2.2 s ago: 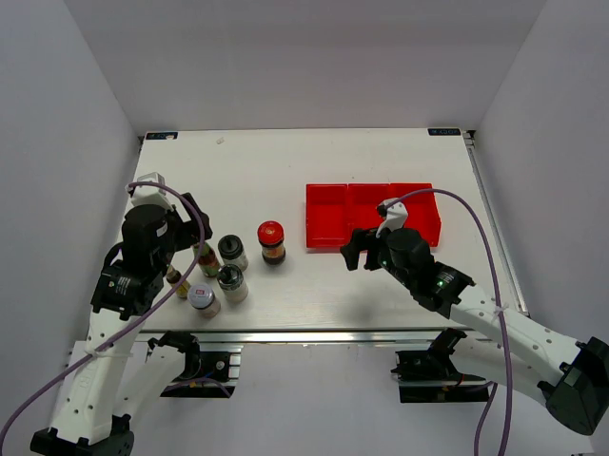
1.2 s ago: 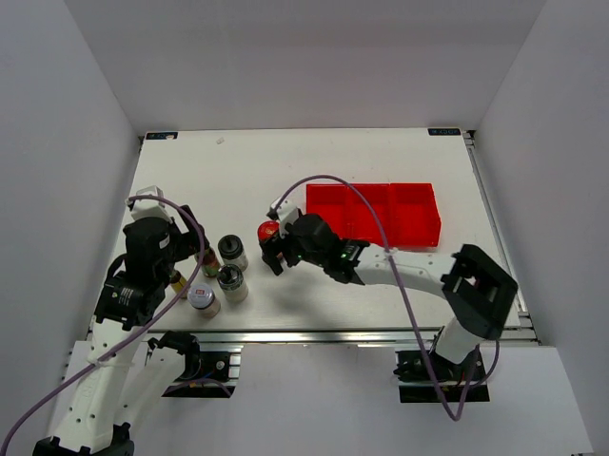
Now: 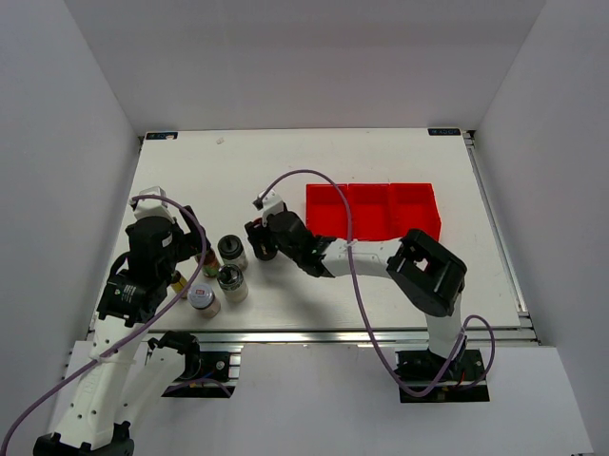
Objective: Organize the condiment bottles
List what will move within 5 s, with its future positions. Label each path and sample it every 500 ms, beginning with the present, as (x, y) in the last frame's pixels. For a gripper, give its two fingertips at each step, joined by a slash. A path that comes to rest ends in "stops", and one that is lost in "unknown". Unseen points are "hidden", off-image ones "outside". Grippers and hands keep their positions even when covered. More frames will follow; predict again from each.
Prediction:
red-lidded sauce jar: (262, 238) (307, 208) (389, 180) (410, 188) (413, 195) (413, 198) stops
robot's right gripper: (249, 237)/(269, 224) (295, 202)/(319, 194) (390, 173)/(416, 175) (406, 173)/(430, 177) (403, 188)/(426, 192) (404, 175)/(433, 179) (368, 174)/(399, 168) (255, 280)/(271, 255) (227, 291)/(244, 267) (215, 293)/(232, 271) (212, 286)/(231, 268)

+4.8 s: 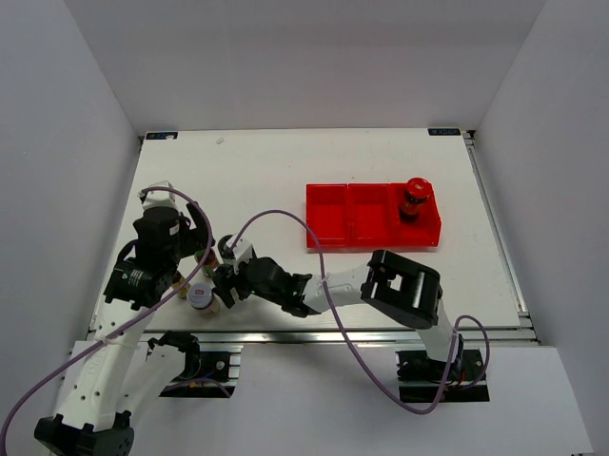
glass shaker with black spout cap: (229, 283) (233, 283) (284, 261) (349, 209) (367, 194) stops
robot's left gripper: (174, 237)/(207, 228) (174, 238)/(207, 228) (185, 237)/(217, 229) (186, 233)/(219, 225) (182, 233)/(215, 224) stops
robot's right gripper: (213, 288)/(233, 267) (218, 286)/(235, 270) (258, 267)/(279, 252) (350, 191)/(375, 189) (354, 186)/(377, 185) (357, 187)/(379, 189) (356, 181)/(384, 184) (342, 175)/(373, 173) (255, 249)/(274, 227) (235, 265)/(250, 242) (223, 261)/(238, 238)

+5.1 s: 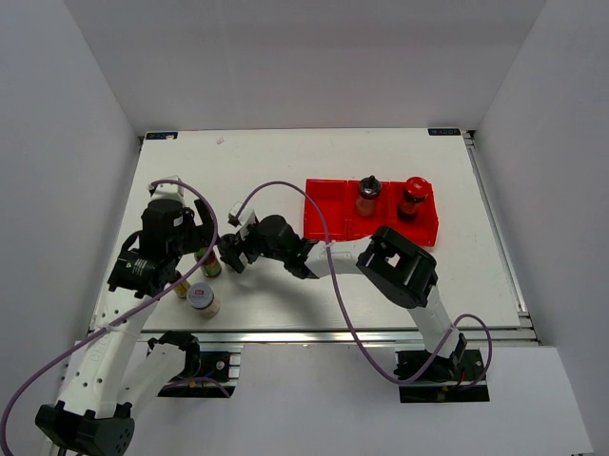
glass shaker with flat black cap: (232, 253) (243, 247) (262, 238) (334, 209) (374, 208) (371, 211) stops
robot's left gripper: (181, 234)/(214, 227) (181, 234)/(214, 227) (181, 234)/(214, 227) (181, 235)/(215, 227) (182, 237)/(215, 229) (182, 237)/(215, 229) (181, 237)/(215, 229) (182, 238)/(215, 230) (182, 247)/(214, 236) (188, 249)/(220, 241) (191, 244)/(214, 237)
robot's right gripper: (221, 257)/(235, 235) (222, 253)/(234, 235) (245, 243)/(262, 226) (335, 199)/(358, 194) (363, 197)/(388, 196) (359, 201)/(382, 201) (357, 204)/(386, 205) (349, 206)/(378, 205) (348, 216)/(377, 213) (359, 217)/(389, 215) (366, 218)/(396, 219)

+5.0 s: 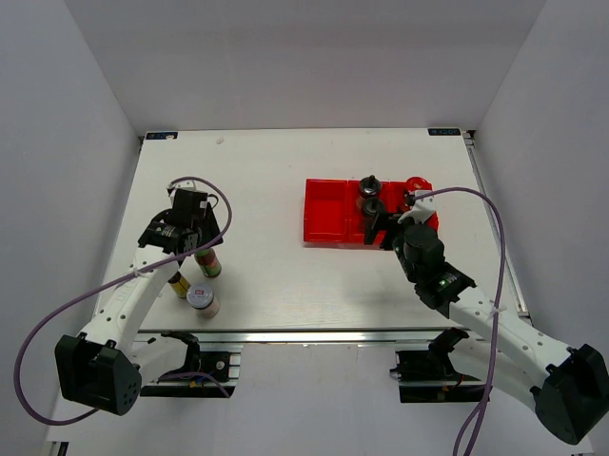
green-labelled sauce bottle with yellow cap: (206, 256) (206, 256) (206, 256) (209, 256) (209, 255) (215, 252) (234, 236) (272, 197) (316, 175) (327, 179) (327, 184)
robot's left gripper: (191, 244)/(214, 237) (181, 249)/(208, 235) (188, 249)/(213, 234) (196, 247)/(218, 236) (196, 245)/(211, 238) (200, 243)/(216, 237) (219, 228)/(235, 226) (262, 178)/(278, 179) (317, 157)/(332, 160) (323, 164)/(336, 169) (324, 168)/(338, 173)
robot's right gripper: (366, 219)/(396, 219) (368, 221)/(398, 222) (364, 223)/(393, 224) (364, 223)/(393, 224) (364, 222)/(393, 224) (364, 222)/(393, 224) (364, 222)/(393, 224) (373, 223)/(401, 227) (375, 228)/(403, 231) stops

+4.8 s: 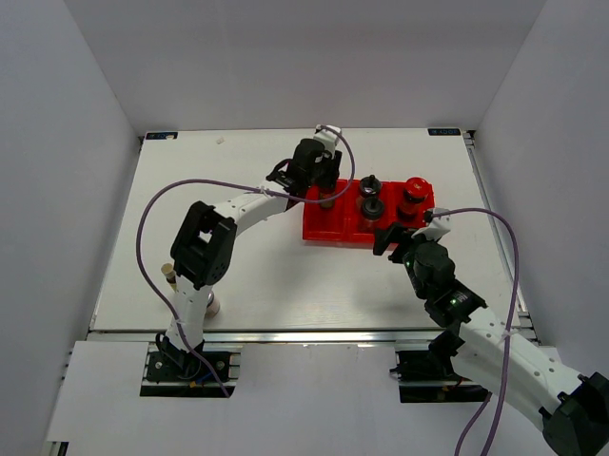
white-lidded jar: (204, 300) (204, 300) (204, 300) (204, 300) (204, 300) (203, 300) (211, 301) (236, 304) (276, 291) (365, 244) (409, 227)
robot's left gripper: (324, 168)/(337, 173) (315, 157)/(343, 165) (265, 173)/(297, 172) (198, 246)/(231, 233) (174, 265)/(207, 249) (169, 264)/(202, 248) (165, 263)/(199, 246) (167, 261)/(200, 243) (192, 249)/(223, 232) (221, 227)/(253, 216) (222, 221)/(254, 211)
robot's right gripper: (376, 229)/(404, 232) (375, 231)/(403, 234) (365, 237)/(394, 234) (303, 273)/(324, 251) (231, 314)/(237, 283) (202, 315)/(209, 284) (186, 309)/(193, 281) (203, 311)/(209, 287) (259, 293)/(272, 273) (357, 222)/(380, 217) (412, 213)/(436, 216)

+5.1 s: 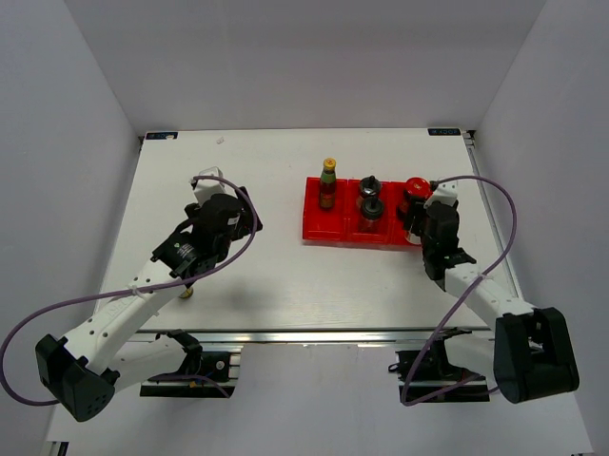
small yellow-labelled bottle: (176, 281) (176, 281) (176, 281) (176, 281) (176, 281) (176, 281) (177, 281) (180, 277) (183, 275) (189, 269) (199, 260)
robot's left gripper: (221, 222)/(253, 212) (220, 223)/(252, 213) (218, 225)/(250, 214) (208, 248)/(239, 233) (196, 285)/(224, 265) (167, 282)/(192, 256) (161, 280)/(183, 255) (166, 273)/(187, 251) (168, 272)/(182, 257) (170, 269)/(179, 260) (188, 248)/(198, 241)
robot's right gripper: (410, 210)/(433, 212) (405, 201)/(428, 202) (404, 204)/(426, 207) (402, 193)/(432, 197) (396, 195)/(425, 198) (395, 201)/(425, 204) (394, 203)/(423, 206) (393, 205)/(421, 207) (395, 204)/(424, 208) stops

